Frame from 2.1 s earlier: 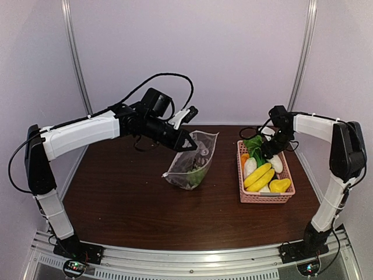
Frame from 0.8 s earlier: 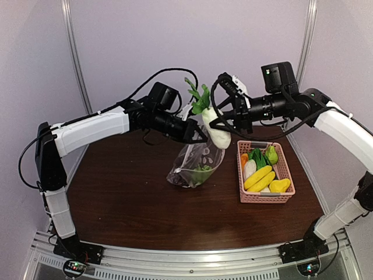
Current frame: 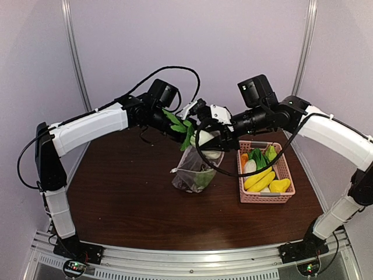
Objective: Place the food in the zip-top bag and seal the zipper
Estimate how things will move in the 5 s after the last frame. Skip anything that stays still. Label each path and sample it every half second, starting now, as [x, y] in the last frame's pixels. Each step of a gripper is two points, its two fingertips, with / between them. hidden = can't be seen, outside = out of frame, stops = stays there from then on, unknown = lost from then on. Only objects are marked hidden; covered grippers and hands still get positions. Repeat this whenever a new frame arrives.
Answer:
clear zip-top bag: [198, 163] [197, 163] [198, 159] [201, 159] [205, 164] [202, 157] [188, 140] [179, 142] [183, 157] stops
white radish with green leaves: [198, 138] [203, 152] [204, 156] [201, 162] [200, 168] [200, 156] [192, 139] [186, 150] [188, 165] stops
robot's left gripper: [206, 142]/[207, 142] [206, 143]/[206, 143] [205, 143]/[205, 143] [203, 124]/[203, 124] [211, 143]/[211, 143] [204, 130]/[204, 130] [191, 113]/[192, 113] [185, 126]/[185, 126] [190, 138]/[190, 138] stops
robot's right gripper: [200, 148]/[198, 133] [203, 157]/[200, 137] [205, 152]/[204, 130] [220, 151]/[216, 130] [219, 175]/[211, 155] [208, 148]/[208, 148] [200, 141]/[200, 141] [211, 137]/[210, 120] [261, 151]/[266, 145] [263, 150]/[271, 146] [266, 148]/[274, 144]

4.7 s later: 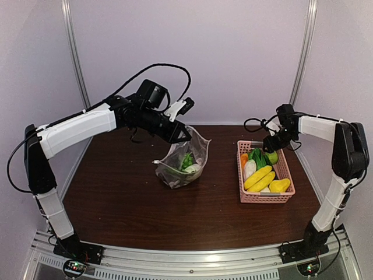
clear zip-top bag: [183, 158] [183, 158] [182, 157] [182, 157] [182, 157] [181, 157] [181, 157] [181, 157] [180, 153] [176, 146] [177, 148]
green pear: [271, 155] [271, 155] [272, 154] [267, 139] [230, 134] [193, 152] [190, 162] [189, 164] [188, 161] [185, 152] [184, 143]
robot's left gripper: [190, 139]/[190, 139] [189, 138]/[189, 138] [189, 138]/[189, 138] [188, 138]/[188, 138] [189, 138]/[189, 138] [189, 138]/[189, 138] [188, 138]/[189, 138] [189, 138]/[189, 138] [189, 138]/[189, 138] [177, 107]/[177, 107] [170, 112]/[170, 112]
robot's right gripper: [264, 150]/[272, 147] [267, 147]/[275, 144] [268, 148]/[272, 147] [276, 125]/[280, 123] [227, 128]/[229, 123] [186, 149]/[186, 142] [188, 146]/[189, 134] [193, 175]/[189, 159] [194, 180]/[191, 168] [188, 130]/[188, 130] [188, 129]/[188, 129]

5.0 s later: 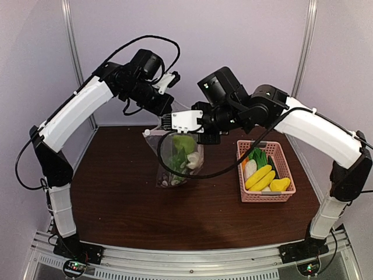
yellow banana bunch: [260, 178] [260, 178] [260, 178] [259, 178] [258, 178] [258, 175] [239, 137] [205, 142] [183, 142] [180, 143] [176, 159]
robot's left gripper: [170, 112]/[170, 112] [182, 135]/[182, 135] [186, 137]/[186, 137] [187, 137]/[187, 137] [187, 138]/[187, 138] [187, 138]/[188, 138] [188, 139]/[188, 139] [189, 138]/[189, 138] [186, 132]/[187, 132] stops
robot's right gripper: [188, 129]/[188, 129] [207, 147]/[207, 128] [259, 161]/[263, 148] [269, 184]/[268, 162] [266, 187]/[260, 168] [270, 177]/[266, 157] [251, 146]/[251, 124] [222, 144]/[218, 119] [190, 157]/[185, 133] [188, 152]/[184, 131] [198, 153]/[194, 130]

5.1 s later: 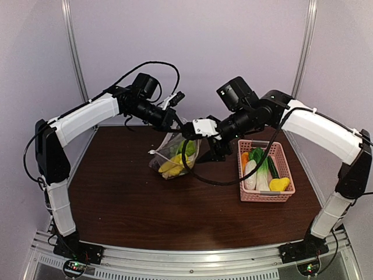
clear zip-top bag: [176, 150] [176, 150] [181, 157] [183, 159] stops
white radish with green leaves: [185, 159] [185, 159] [193, 165] [196, 169] [195, 172] stops
green pear: [187, 149] [187, 149] [192, 150] [194, 150] stops
yellow banana bunch: [175, 165] [175, 166] [184, 167] [187, 169] [186, 172] stops
robot's left gripper: [185, 131]/[185, 131] [185, 131]/[185, 131] [179, 123]/[179, 123] [181, 123]/[181, 123] [181, 127]/[181, 127] [186, 138]/[187, 138] stops
robot's right gripper: [197, 162]/[191, 140] [193, 173]/[188, 156] [188, 140]/[188, 140] [186, 142]/[186, 142] [209, 158]/[207, 139] [252, 154]/[260, 144] [247, 173]/[255, 168] [242, 169]/[253, 165] [244, 170]/[253, 166] [243, 169]/[249, 167] [254, 145]/[260, 141]

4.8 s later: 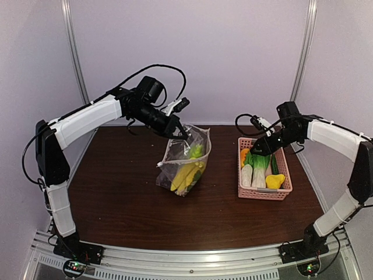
yellow pear-shaped fruit: [275, 181] [275, 181] [275, 181] [274, 182] [272, 178] [263, 154] [219, 135] [192, 138] [197, 151] [197, 154] [196, 156]
robot's right gripper: [251, 152]/[256, 148] [249, 152]/[262, 144] [268, 171]/[275, 159] [274, 186]/[277, 172] [274, 190]/[276, 178] [268, 164]/[270, 149] [227, 138]/[228, 119] [193, 149]/[193, 128] [193, 154]/[195, 127] [201, 171]/[196, 148] [199, 166]/[197, 158]

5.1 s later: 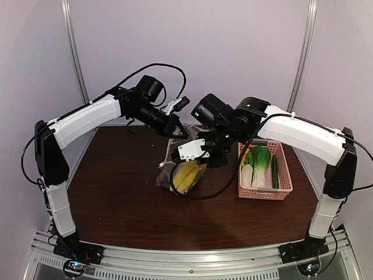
clear zip-top bag: [185, 160] [185, 152] [186, 153] [182, 152] [185, 154] stops
white radish with green leaves: [195, 174] [198, 159] [202, 164] hidden hidden hidden hidden hidden hidden hidden hidden
yellow banana bunch: [186, 175] [179, 162] [180, 164] [176, 166] [177, 168] stops
yellow pear-shaped fruit: [196, 156] [195, 139] [205, 153] [196, 160] [196, 161] [196, 162] stops
white radish with green leaves: [247, 171] [247, 171] [247, 171] [247, 171] [247, 171] [247, 171] [247, 171] [247, 171] [247, 171] [248, 165] [251, 154]
robot's left gripper: [187, 138]/[187, 138] [182, 108]/[182, 108] [183, 115]/[183, 115] [186, 129]/[186, 129] [190, 133]/[190, 133] [191, 135]/[191, 135] stops
robot's right gripper: [199, 164]/[198, 160] [194, 126]/[194, 126] [192, 131]/[192, 131] [204, 157]/[201, 133] [247, 136]/[255, 116] [259, 154]/[270, 148] [254, 160]/[263, 156] [247, 174]/[255, 170] [243, 174]/[251, 171] [243, 173]/[250, 171] [248, 154]/[255, 150]

